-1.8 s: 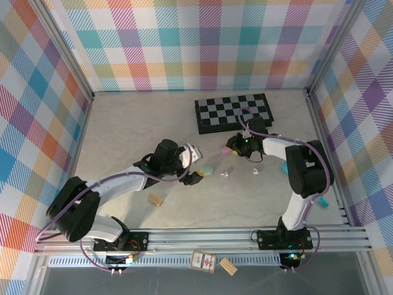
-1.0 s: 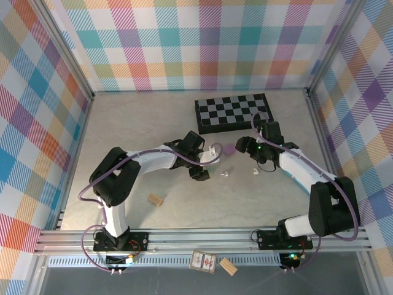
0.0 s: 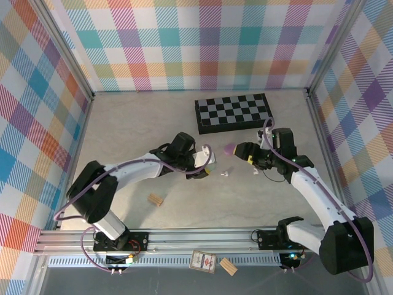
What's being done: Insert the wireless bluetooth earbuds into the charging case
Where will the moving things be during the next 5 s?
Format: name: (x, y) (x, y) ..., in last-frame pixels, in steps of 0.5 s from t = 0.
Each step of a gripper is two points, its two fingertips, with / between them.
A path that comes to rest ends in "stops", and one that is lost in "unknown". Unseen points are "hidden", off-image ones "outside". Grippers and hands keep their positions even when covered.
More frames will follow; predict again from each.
mint green charging case: (209, 167) (213, 157) (211, 159) (211, 158) (210, 153) (206, 140) (203, 140) (199, 141) (199, 143) (199, 145) (198, 152)
robot's left gripper: (207, 164)/(208, 172) (212, 155)/(214, 164) (212, 156)/(213, 165) (211, 155)/(213, 165) (206, 151)/(211, 170) (199, 136)/(206, 154) (201, 135)/(206, 152) (202, 137)/(206, 151) (202, 138)/(205, 149) (203, 141)/(205, 149) (202, 149)/(203, 157)
robot's right gripper: (235, 152)/(244, 157) (227, 156)/(234, 161) (214, 161)/(219, 165) (213, 157)/(217, 160) (215, 154)/(216, 155) (211, 140)/(211, 142) (204, 140)/(204, 143) (203, 140)/(203, 143) (203, 141)/(203, 144) (205, 142)/(206, 148) (209, 156)/(218, 146)

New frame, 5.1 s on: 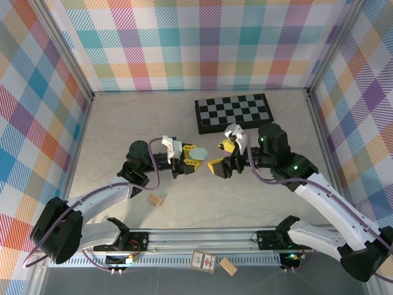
robot's left gripper: (201, 153)/(202, 161) (201, 158)/(202, 166) (200, 159)/(201, 167) (201, 161)/(201, 169) (201, 162)/(201, 170) (202, 163)/(202, 172) (202, 153)/(203, 172) (204, 155)/(206, 169) (205, 155)/(206, 169) stops
robot's right gripper: (209, 163)/(218, 147) (203, 167)/(211, 147) (205, 157)/(217, 138) (205, 152)/(219, 135) (202, 154)/(208, 143) (203, 155)/(204, 153) (208, 149)/(208, 148) stops

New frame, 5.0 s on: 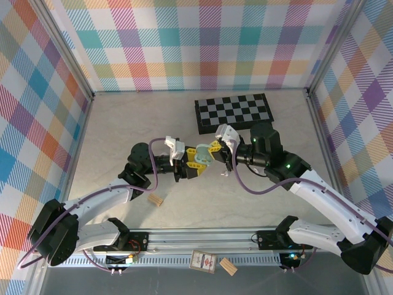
mint green charging case: (204, 154) (200, 152) (196, 150) (193, 148) (192, 149) (192, 149) (192, 149) (188, 148) (178, 140) stops
robot's left gripper: (205, 157)/(206, 166) (206, 157)/(207, 165) (199, 153)/(200, 160) (194, 150)/(195, 158) (193, 151)/(195, 158) (193, 151)/(194, 159) (193, 152)/(194, 160) (191, 151)/(192, 159) (178, 140)/(181, 148) stops
robot's right gripper: (208, 149)/(209, 148) (206, 155)/(212, 142) (226, 144)/(238, 130) (225, 139)/(236, 141) (191, 143)/(201, 144) (183, 146)/(192, 145) (185, 154)/(193, 153) (189, 156)/(199, 154) (188, 150)/(199, 146) (189, 157)/(196, 153) (190, 156)/(196, 153)

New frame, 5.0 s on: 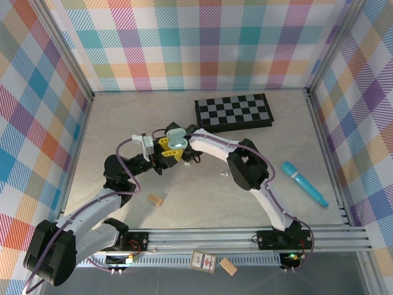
mint green charging case: (177, 138) (177, 138) (177, 138) (178, 138) (178, 138) (180, 139) (185, 141) (187, 142) (187, 142) (186, 139) (183, 138)
robot's left gripper: (179, 141)/(181, 148) (179, 142)/(182, 149) (179, 140)/(182, 148) (179, 140)/(182, 148) (179, 139)/(181, 147) (182, 141)/(185, 148) (186, 144)/(189, 151) (188, 146)/(191, 153) (188, 145)/(190, 152) (187, 143)/(190, 150) (184, 140)/(187, 148)
robot's right gripper: (190, 156)/(196, 153) (194, 155)/(198, 152) (195, 154)/(198, 152) (199, 154)/(202, 152) (222, 149)/(225, 147) (222, 143)/(225, 142) (199, 144)/(201, 142) (191, 145)/(193, 143) (191, 145)/(194, 143) (194, 145)/(201, 139) (216, 139)/(225, 140)

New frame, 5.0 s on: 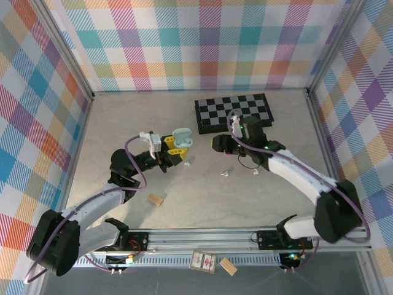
mint green charging case: (182, 138) (181, 138) (181, 139) (181, 140) (177, 137) (173, 133) stops
mint green earbud: (187, 141) (185, 142) (185, 143) (185, 143) (182, 140) (178, 136) stops
mint green earbud: (187, 163) (187, 163) (187, 163) (187, 169) (186, 172) (186, 172) hidden hidden hidden (186, 172) hidden
robot's left gripper: (184, 140)/(187, 147) (182, 141)/(185, 148) (182, 142)/(185, 149) (182, 142)/(185, 150) (177, 137)/(180, 144) (173, 135)/(177, 142) stops
robot's right gripper: (212, 143)/(220, 144) (183, 150)/(191, 151) (177, 156)/(184, 156) (185, 172)/(191, 172) (185, 168)/(192, 165) (177, 167)/(183, 165) (182, 175)/(188, 173) (184, 170)/(192, 167) (179, 169)/(187, 166) (179, 170)/(186, 167) (179, 172)/(185, 170)

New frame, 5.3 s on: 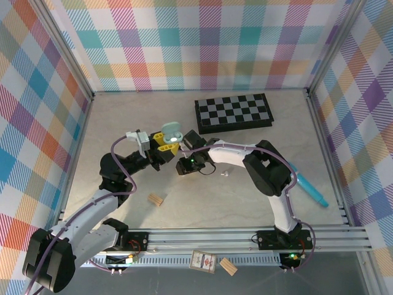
mint green charging case: (172, 132) (172, 132) (172, 132) (172, 132) (171, 132) (171, 133) (181, 138) (183, 139) (184, 140) stops
mint green earbud: (177, 135) (177, 135) (177, 135) (177, 135) (176, 134) (176, 134) (185, 138) hidden hidden hidden (191, 143)
mint green earbud: (184, 175) (182, 176) (182, 176) (182, 176) (192, 173) hidden hidden hidden hidden hidden (184, 147)
robot's left gripper: (173, 135)/(177, 142) (173, 135)/(177, 142) (173, 135)/(177, 142) (174, 135)/(177, 142) (172, 134)/(176, 141) (172, 133)/(178, 140) (182, 140)/(188, 146) (183, 141)/(189, 147) (184, 141)/(190, 148) (184, 141)/(189, 147) (186, 143)/(191, 150)
robot's right gripper: (179, 172)/(185, 171) (180, 173)/(184, 172) (179, 173)/(183, 172) (180, 174)/(183, 173) (196, 164)/(199, 163) (206, 139)/(209, 138) (190, 137)/(193, 135) (182, 142)/(185, 140) (181, 142)/(184, 141) (184, 141)/(191, 137) (190, 126)/(202, 123)

